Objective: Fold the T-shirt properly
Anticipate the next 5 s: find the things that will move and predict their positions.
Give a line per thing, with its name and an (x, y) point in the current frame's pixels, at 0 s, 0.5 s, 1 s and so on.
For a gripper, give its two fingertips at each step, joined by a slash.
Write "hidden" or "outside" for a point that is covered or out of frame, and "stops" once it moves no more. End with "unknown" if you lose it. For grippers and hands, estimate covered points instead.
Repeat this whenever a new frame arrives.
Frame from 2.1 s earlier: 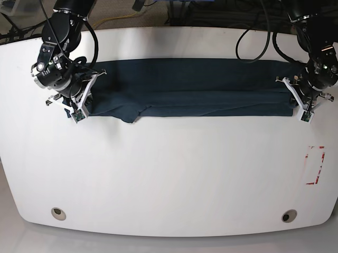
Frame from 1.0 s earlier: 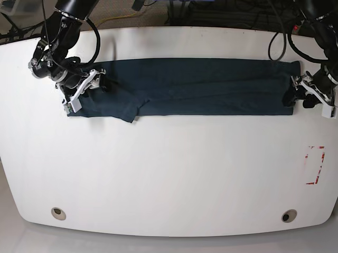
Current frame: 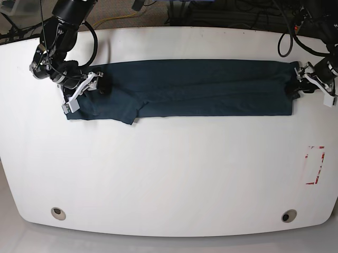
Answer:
dark blue T-shirt: (181, 90) (181, 90) (181, 90) (181, 90) (180, 94) (171, 95) (160, 95) (155, 95) (153, 95) stops
robot's left gripper: (305, 96)/(290, 98) (309, 94)/(294, 97) (306, 94)/(292, 97) (291, 96)/(279, 97) (281, 104)/(280, 104) (241, 109)/(240, 108) (208, 108)/(207, 107) (189, 116)/(176, 100) (230, 121)/(215, 109) (232, 103)/(218, 92) (235, 94)/(224, 87)
robot's right gripper: (107, 91)/(92, 93) (107, 91)/(92, 92) (107, 91)/(92, 92) (106, 91)/(92, 92) (108, 92)/(93, 92) (109, 92)/(95, 93) (109, 92)/(95, 93) (109, 92)/(95, 93) (106, 104)/(89, 107) (70, 103)/(54, 97) (80, 103)/(66, 95)

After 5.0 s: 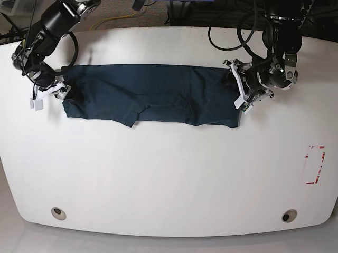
dark blue T-shirt: (152, 95) (150, 96) (151, 99) (161, 100) (174, 99) (186, 99) (187, 101) (189, 101) (193, 100) (199, 100) (199, 100)
robot's left gripper: (235, 94)/(224, 87) (235, 94)/(223, 87) (224, 94)/(213, 86) (216, 94)/(205, 85) (238, 109)/(227, 102) (234, 100)/(228, 97) (225, 103)/(220, 101) (225, 103)/(220, 101) (244, 106)/(238, 104) (281, 105)/(275, 102) (283, 96)/(277, 93)
robot's right gripper: (80, 103)/(66, 95) (93, 98)/(89, 97) (86, 107)/(84, 108) (149, 110)/(147, 110) (184, 102)/(183, 103) (185, 103)/(184, 104) (192, 115)/(190, 116) (212, 114)/(206, 117) (203, 115)/(189, 123) (214, 88)/(200, 101) (214, 91)/(198, 105)

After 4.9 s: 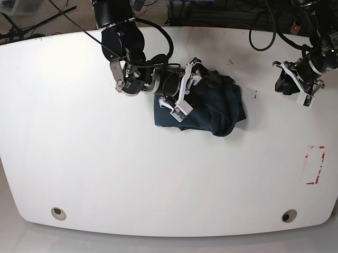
dark blue T-shirt: (199, 100) (199, 100) (201, 100) (203, 99) (203, 99) (203, 100) (203, 101) (203, 102) (206, 103) (209, 102) (228, 94)
robot's left gripper: (284, 97)/(278, 95) (283, 95)/(277, 93) (285, 96)/(279, 93) (286, 98)/(280, 95) (236, 100)/(231, 95) (226, 94)/(221, 88) (229, 96)/(224, 91) (228, 95)/(223, 90) (237, 107)/(232, 102) (231, 105)/(226, 99) (242, 107)/(233, 98)
robot's right gripper: (216, 87)/(201, 101) (213, 83)/(197, 97) (250, 78)/(235, 95) (217, 90)/(201, 106) (172, 125)/(162, 131) (158, 126)/(153, 129) (177, 123)/(172, 127) (182, 120)/(176, 124) (173, 115)/(168, 119) (162, 114)/(157, 117) (192, 81)/(187, 86)

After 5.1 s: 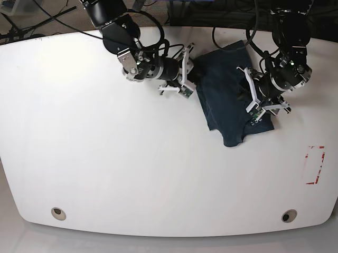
dark blue T-shirt: (233, 91) (245, 85) (245, 86) (266, 93) (303, 105) (332, 86) stops
robot's left gripper: (249, 112)/(237, 101) (257, 117)/(240, 110) (266, 109)/(247, 110) (258, 101)/(238, 104) (313, 111)/(294, 107) outside/(337, 91) outside/(324, 116) (300, 137)/(279, 133) (271, 100)/(249, 97) (274, 29)/(251, 24) outside
robot's right gripper: (201, 75)/(196, 81) (217, 71)/(212, 77) (190, 90)/(185, 94) (186, 93)/(181, 97) (183, 98)/(177, 102) (183, 99)/(177, 104) (168, 110)/(163, 115) (126, 124)/(119, 127) (96, 90)/(89, 91) (94, 37)/(87, 39) outside

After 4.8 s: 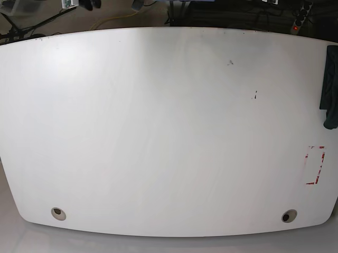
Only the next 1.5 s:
robot's left gripper: outside outside outside (248, 8)/(232, 7)
robot's right gripper: (97, 7)/(91, 8) outside outside (124, 3)/(119, 2)

